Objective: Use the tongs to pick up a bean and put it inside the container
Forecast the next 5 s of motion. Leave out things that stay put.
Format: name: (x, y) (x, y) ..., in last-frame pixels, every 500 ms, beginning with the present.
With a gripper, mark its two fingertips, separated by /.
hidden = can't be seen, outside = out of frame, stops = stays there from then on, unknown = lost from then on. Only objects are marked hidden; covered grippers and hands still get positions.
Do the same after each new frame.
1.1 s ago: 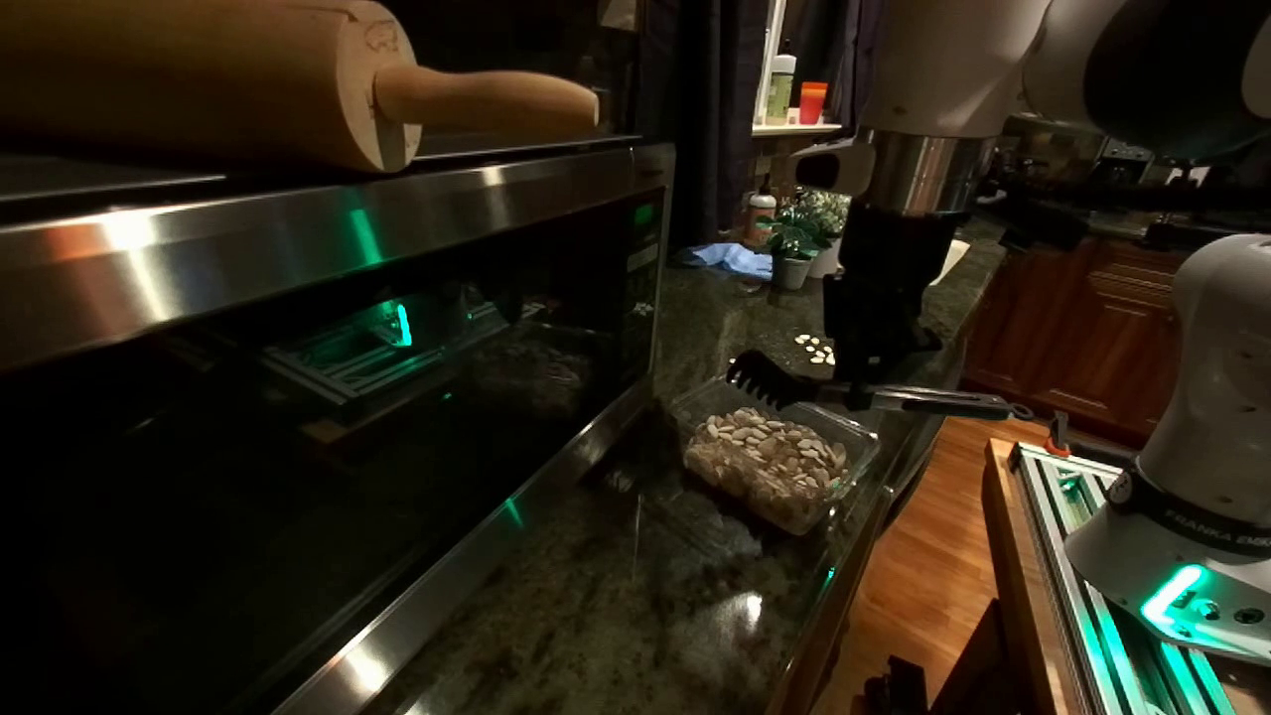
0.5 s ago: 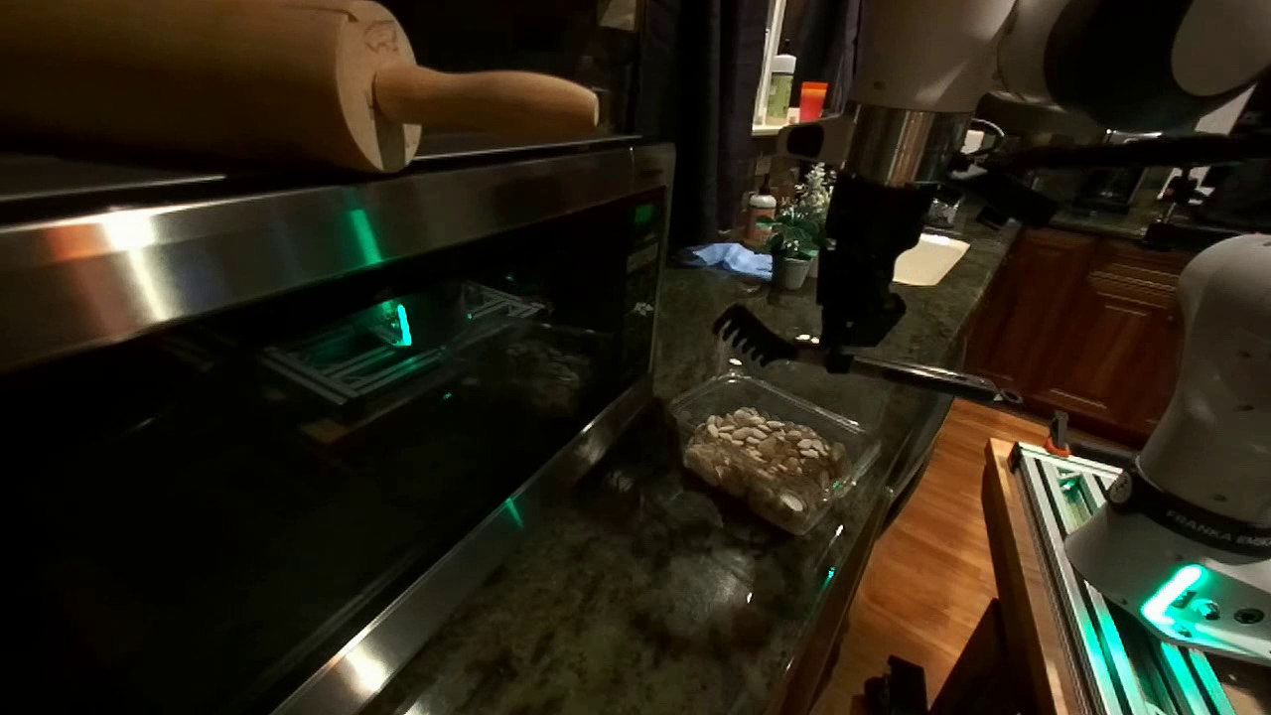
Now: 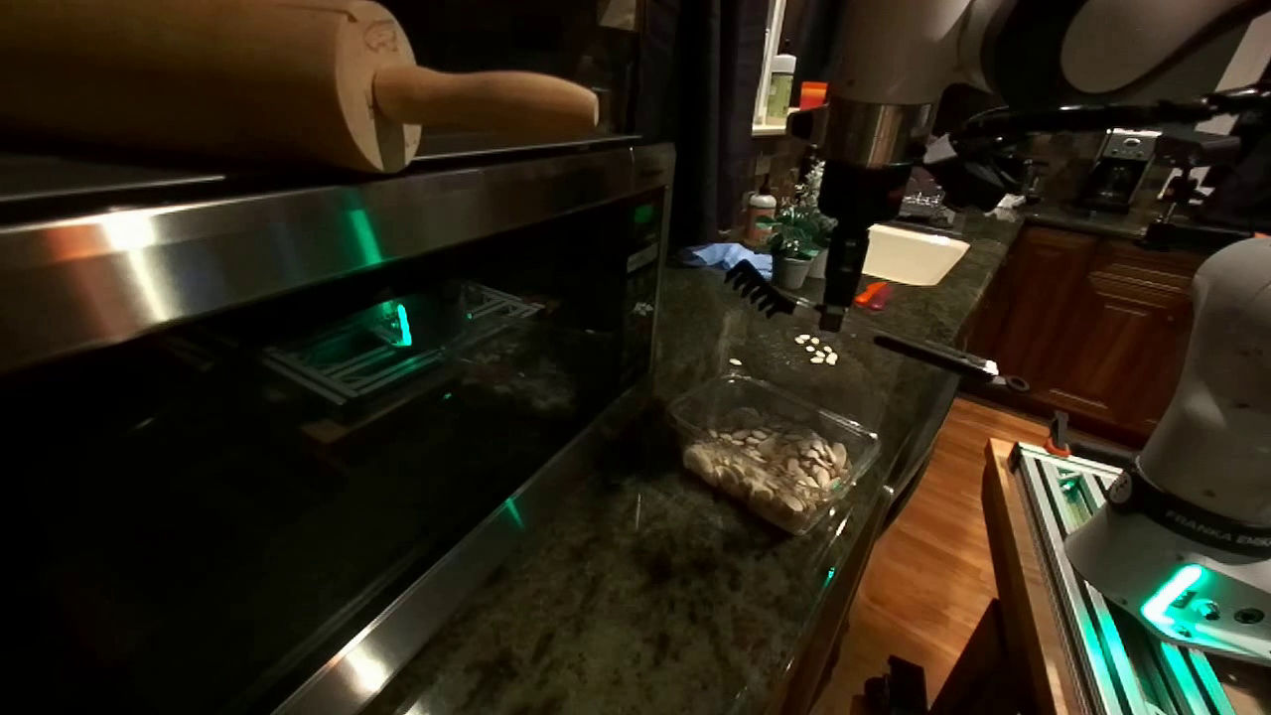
black and steel tongs: (856, 326) (860, 333) (853, 350) (830, 366) (804, 376) (804, 380) (804, 383) (801, 382) stops
gripper: (830, 316)/(829, 327) (834, 316)/(826, 325) (834, 328)/(820, 335) (810, 335)/(795, 339) (793, 353)/(777, 355) (799, 358)/(783, 360) (801, 368)/(785, 370) (815, 364)/(774, 369) (825, 340)/(767, 344) (838, 337)/(780, 344) (911, 275)/(846, 287)

